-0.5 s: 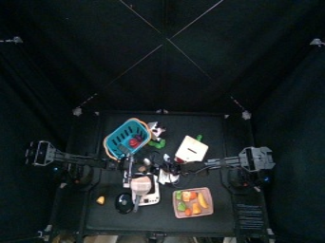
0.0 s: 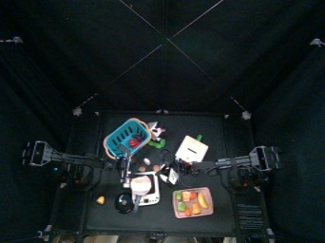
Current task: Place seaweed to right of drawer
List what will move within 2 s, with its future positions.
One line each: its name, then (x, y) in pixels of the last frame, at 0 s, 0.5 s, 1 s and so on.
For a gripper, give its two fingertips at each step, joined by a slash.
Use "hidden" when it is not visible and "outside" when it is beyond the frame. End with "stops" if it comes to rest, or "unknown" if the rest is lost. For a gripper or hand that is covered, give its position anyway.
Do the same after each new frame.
robot's right gripper: (159, 174)/(160, 170) (181, 185)/(182, 182) (197, 186)/(200, 183) (199, 175)/(203, 172) (198, 177)/(205, 171)

